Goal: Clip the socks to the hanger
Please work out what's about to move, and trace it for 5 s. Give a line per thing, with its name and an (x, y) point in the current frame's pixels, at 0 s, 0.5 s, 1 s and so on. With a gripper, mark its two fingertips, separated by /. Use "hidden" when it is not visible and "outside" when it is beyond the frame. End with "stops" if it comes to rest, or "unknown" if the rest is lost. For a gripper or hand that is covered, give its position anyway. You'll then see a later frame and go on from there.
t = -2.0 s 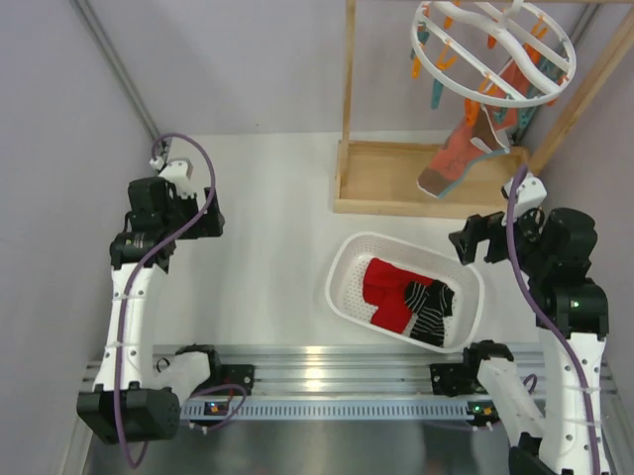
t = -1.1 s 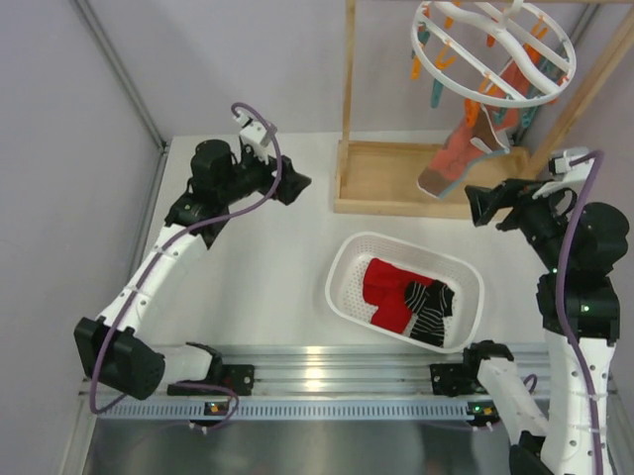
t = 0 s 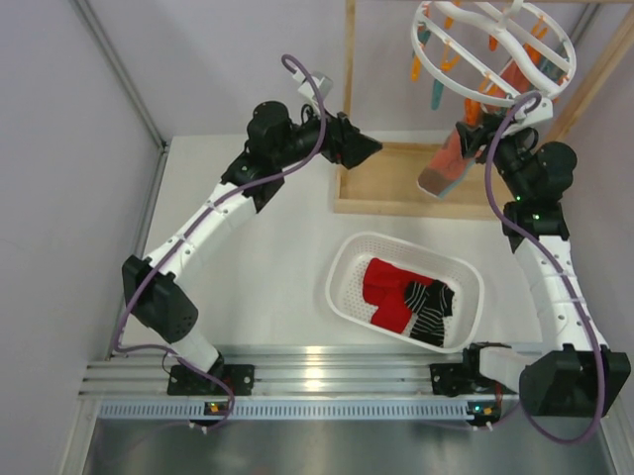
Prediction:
white round clip hanger: (492, 51) (492, 51) (488, 51) (494, 54) (498, 57) stops
robot's left gripper: (359, 131)/(380, 145) (366, 123)/(388, 134) (393, 109)/(414, 120) (397, 108)/(418, 116) (404, 105)/(423, 110) (409, 104)/(427, 108) (427, 111)/(443, 113) (440, 107)/(457, 108) (448, 110)/(465, 110) (454, 109)/(466, 108) (458, 109)/(469, 109)
robot's right gripper: (458, 121)/(482, 114) (461, 120)/(467, 118) (462, 119)/(466, 117) (467, 118)/(472, 115) (471, 118)/(476, 115) (464, 113)/(469, 109) (462, 128)/(466, 126) stops

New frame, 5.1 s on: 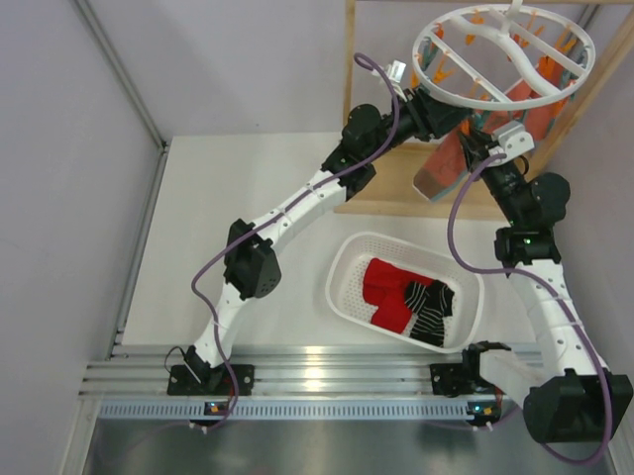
black striped sock: (430, 319) (430, 319) (430, 319) (430, 319) (430, 319) (430, 319) (430, 319) (429, 313) (422, 312) (423, 290) (422, 279)
robot's right gripper: (459, 130)/(464, 128) (458, 133)/(465, 129) (450, 169)/(476, 151) (432, 254)/(435, 243) (418, 292)/(419, 285) (411, 305)/(413, 293) (448, 299)/(456, 280) (445, 297)/(446, 297) (417, 287)/(417, 287) (429, 257)/(429, 257) (427, 244)/(427, 244)

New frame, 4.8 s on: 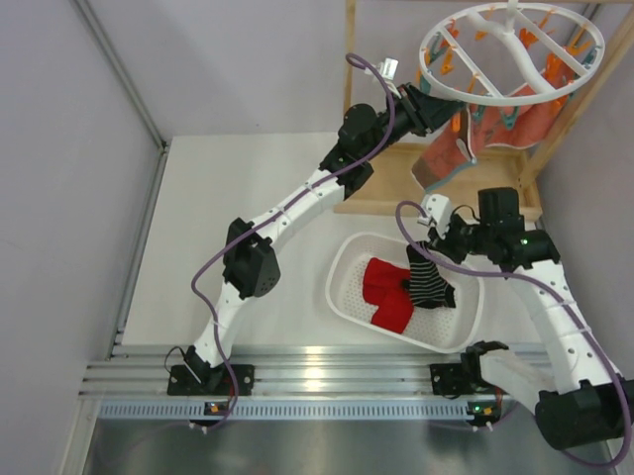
black striped sock: (424, 275) (420, 285) (416, 294) (414, 300) (414, 302) (414, 302) (414, 302) (419, 294) (427, 279) (458, 244) (473, 191)
robot's right gripper: (429, 244)/(429, 244) (438, 273)/(438, 272) (443, 277)/(443, 277) (414, 289)/(408, 272) (437, 275)/(440, 258) (427, 299)/(429, 285) (427, 301)/(427, 286) (425, 299)/(425, 294) (434, 285)/(434, 285) (473, 228)/(473, 227) (490, 171)/(490, 170)

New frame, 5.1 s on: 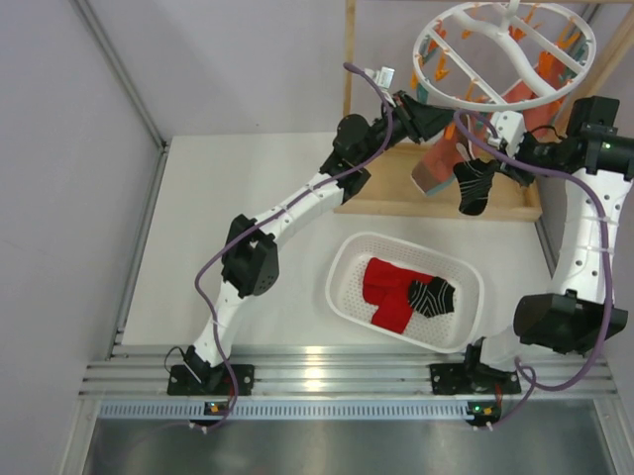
black striped sock: (474, 184) (459, 175) (448, 173) (443, 170) (440, 169) (439, 167) (443, 166) (443, 165) (444, 165) stops
robot's right gripper: (489, 167)/(489, 167) (472, 155)/(472, 155) (458, 154)/(458, 153) (455, 149)/(455, 148) (453, 147)/(453, 146) (452, 145)/(452, 144) (455, 142)/(455, 141) stops

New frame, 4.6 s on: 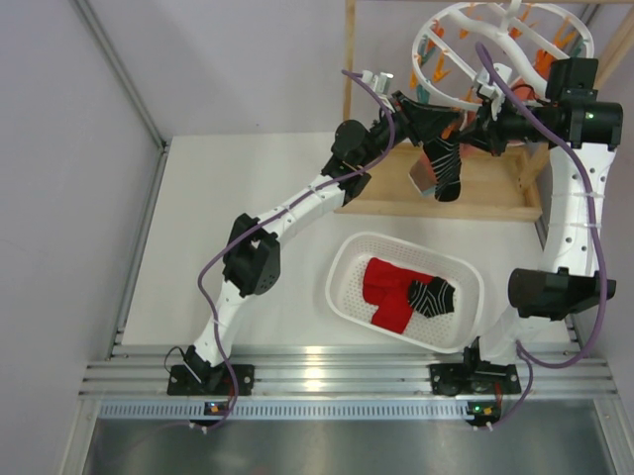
white round clip hanger: (502, 57) (497, 54) (492, 52) (486, 52) (487, 52) (489, 52) (491, 52) (491, 52) (491, 52) (489, 52) (483, 53)
black striped sock: (444, 165) (449, 161) (456, 159) (485, 175) (510, 170) (505, 154) (492, 164) stops
robot's left gripper: (455, 111)/(458, 113) (455, 116)/(463, 122) (444, 116)/(450, 119) (430, 118)/(437, 122) (425, 117)/(432, 121) (425, 117)/(432, 121) (407, 107)/(414, 111) (406, 105)/(414, 109) (404, 104)/(412, 107) (403, 101)/(412, 105) (406, 82)/(418, 90)
robot's right gripper: (456, 138)/(457, 137) (456, 139)/(457, 137) (461, 162)/(476, 140) (492, 183)/(514, 165) (504, 167)/(543, 151) (512, 140)/(551, 127) (450, 152)/(470, 140) (424, 123)/(448, 112) (426, 110)/(451, 102) (434, 103)/(436, 103) (444, 103)/(447, 101)

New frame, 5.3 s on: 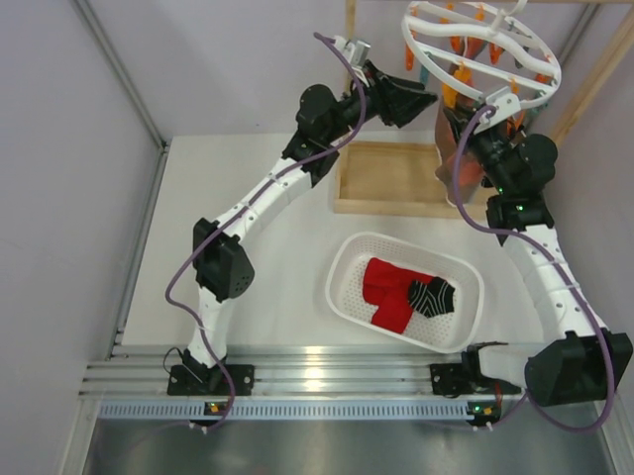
white round clip hanger: (481, 53) (481, 54) (481, 54) (482, 55) (484, 55) (493, 53) stops
pink patterned socks: (463, 136) (465, 134) (464, 135) (466, 135) (466, 134) (474, 134) stops
robot's left gripper: (422, 86)/(435, 95) (437, 96)/(450, 105) (440, 88)/(452, 96) (449, 90)/(459, 97) (452, 92)/(460, 97) (454, 90)/(457, 91) stops
robot's right gripper: (447, 105)/(449, 104) (449, 108)/(451, 107) (448, 111)/(450, 109) (450, 112)/(452, 111) (450, 113)/(452, 112) (437, 130)/(455, 117) (439, 202)/(460, 179) (440, 281)/(446, 262) (448, 289)/(450, 279) (451, 311)/(454, 301) (450, 306)/(454, 298)

